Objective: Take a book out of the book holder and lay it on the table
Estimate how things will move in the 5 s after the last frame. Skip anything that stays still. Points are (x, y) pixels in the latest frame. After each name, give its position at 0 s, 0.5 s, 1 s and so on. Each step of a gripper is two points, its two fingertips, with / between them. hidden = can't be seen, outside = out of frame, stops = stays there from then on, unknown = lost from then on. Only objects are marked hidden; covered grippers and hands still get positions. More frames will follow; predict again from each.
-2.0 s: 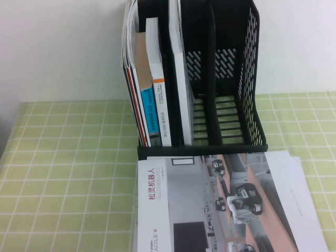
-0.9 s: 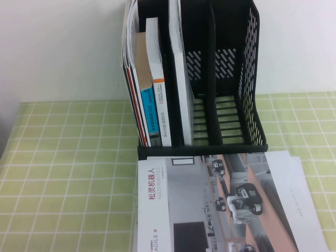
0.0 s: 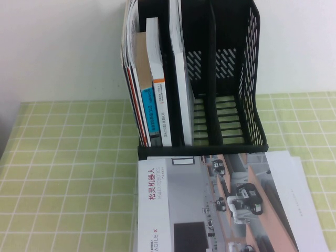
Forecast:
white and blue HEEC catalogue book: (183, 71) (183, 71) (183, 71) (183, 71) (183, 71) (183, 71) (183, 71) (183, 71) (190, 71) (195, 68) (213, 28)
robot's left gripper: outside outside (31, 141)/(31, 141) (118, 55)/(118, 55) (170, 46)/(170, 46) (144, 47)/(144, 47) (146, 47)/(146, 47) (147, 47)/(147, 47) (148, 46)/(148, 47) (150, 47)/(150, 47) (145, 21)/(145, 21)
robot's right gripper: outside outside outside (298, 141)/(298, 141) (300, 132)/(302, 130) (245, 122)/(258, 108) (178, 74)/(196, 61) (167, 69)/(187, 61) (171, 74)/(191, 70) (188, 70)/(194, 68) outside

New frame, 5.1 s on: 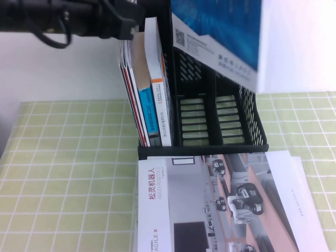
white and blue HEEC catalogue book: (217, 18) (223, 71) (242, 102) (246, 158) (242, 205) (227, 204) (226, 211) stops
robot's left gripper: (141, 13)/(141, 13) outside (56, 44)/(56, 44) (68, 90)/(68, 90) (62, 85)/(62, 85) (62, 90)/(62, 90) (61, 101)/(61, 101) (41, 141)/(41, 141) outside (42, 236)/(42, 236) (42, 236)/(42, 236)
robot's right gripper: outside (217, 12)/outside (280, 99)/(282, 88) (210, 191)/(208, 181) (206, 227)/(206, 217) (178, 228)/(179, 210) outside/(181, 250) (186, 219)/(187, 202) (311, 251)/(311, 251) outside outside

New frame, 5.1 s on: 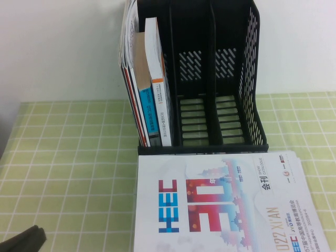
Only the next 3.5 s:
robot's left gripper: (39, 236)/(39, 236) outside stops

